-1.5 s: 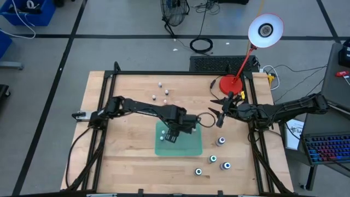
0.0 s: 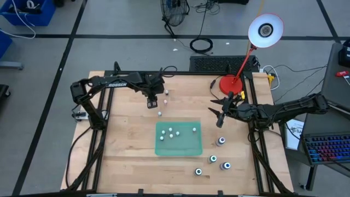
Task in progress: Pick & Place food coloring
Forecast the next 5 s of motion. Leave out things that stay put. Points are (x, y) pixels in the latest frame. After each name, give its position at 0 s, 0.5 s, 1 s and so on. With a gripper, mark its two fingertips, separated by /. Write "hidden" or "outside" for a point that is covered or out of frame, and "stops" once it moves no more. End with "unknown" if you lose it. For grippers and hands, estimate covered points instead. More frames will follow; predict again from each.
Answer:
robot's left gripper: (155, 93)/(156, 99) (154, 96)/(155, 101) (153, 94)/(154, 99) (154, 94)/(155, 99) (154, 95)/(155, 100) (154, 96)/(155, 100) (154, 97)/(154, 98) (163, 112)/(163, 114) (178, 129)/(177, 131) (179, 124)/(178, 125) (177, 127)/(176, 128)

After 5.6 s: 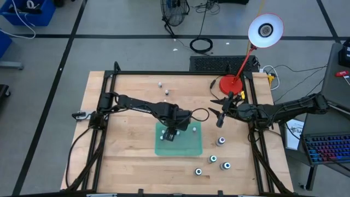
robot's left gripper: (178, 125)/(176, 131) (167, 113)/(166, 119) (159, 109)/(160, 113) (160, 109)/(160, 113) (157, 110)/(157, 114) (158, 110)/(158, 114) (159, 111)/(160, 115) (157, 112)/(158, 116) (158, 112)/(158, 115) (158, 112)/(158, 113) (162, 115)/(162, 115)

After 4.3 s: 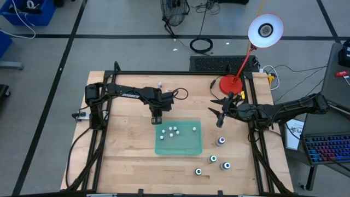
robot's left gripper: (158, 112)/(158, 115) (159, 111)/(159, 111) (166, 120)/(166, 120) (168, 116)/(168, 117) (161, 115)/(161, 116) (150, 100)/(150, 101) (146, 100)/(146, 100) (145, 95)/(146, 97) stops
robot's right gripper: (208, 106)/(211, 100) (208, 106)/(211, 100) (208, 106)/(211, 100) (208, 102)/(211, 96) (208, 100)/(211, 94) (209, 103)/(211, 96) (208, 105)/(210, 98) (219, 104)/(219, 103) (241, 118)/(241, 118) (246, 117)/(246, 117) (246, 116)/(246, 116)

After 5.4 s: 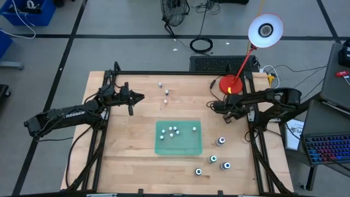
small white-capped food coloring bottle: hidden (242, 116) hidden hidden hidden hidden hidden hidden hidden (190, 111) (184, 114)
robot's left gripper: (145, 95)/(146, 97) (145, 95)/(146, 97) (145, 95)/(146, 97) (145, 95)/(146, 97) (145, 95)/(146, 97) (145, 95)/(146, 97) (145, 95)/(146, 97) (145, 95)/(146, 97) (145, 92)/(145, 94) (145, 91)/(146, 93) (157, 95)/(157, 97)
robot's right gripper: (239, 114)/(239, 114) (234, 111)/(234, 111) (236, 117)/(241, 113) (238, 117)/(244, 115) (238, 117)/(244, 114) (237, 116)/(242, 114) (238, 116)/(239, 116) (227, 109)/(228, 108) (203, 108)/(204, 107) (186, 112)/(187, 111) (181, 114)/(181, 113)

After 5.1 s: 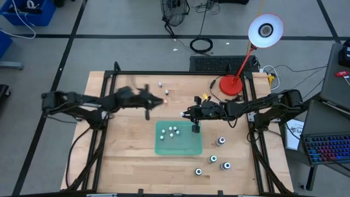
small white-capped food coloring bottle: (183, 114) (183, 115) (183, 115) (183, 115) hidden hidden hidden hidden (189, 137) stops
robot's left gripper: (164, 100)/(164, 102) (179, 111)/(177, 119) (185, 114)/(184, 120) (186, 114)/(184, 119) (183, 118)/(182, 120) (186, 134)/(186, 136) (189, 135)/(188, 136) (189, 133)/(187, 137) (178, 110)/(177, 115) (166, 98)/(166, 103) (165, 98)/(166, 102)
robot's right gripper: (181, 114)/(181, 113) (182, 116)/(182, 115) (182, 117)/(182, 116) (182, 117)/(182, 116) (184, 117)/(184, 113) (189, 113)/(190, 106) (190, 113)/(191, 107) stops

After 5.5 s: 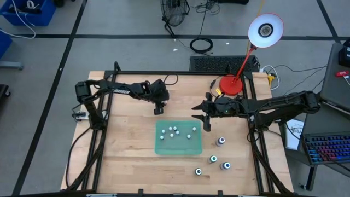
small white-capped food coloring bottle: (165, 102) (165, 102) (165, 102) hidden hidden hidden hidden (184, 132) stops
robot's left gripper: (166, 100)/(166, 105) (167, 100)/(167, 105) (166, 101)/(166, 104) (172, 108)/(172, 110) (181, 125)/(181, 127) (185, 128)/(185, 130) (185, 131)/(185, 133) (188, 129)/(186, 135) (173, 103)/(172, 109) (159, 79)/(161, 83) (160, 83)/(162, 87)

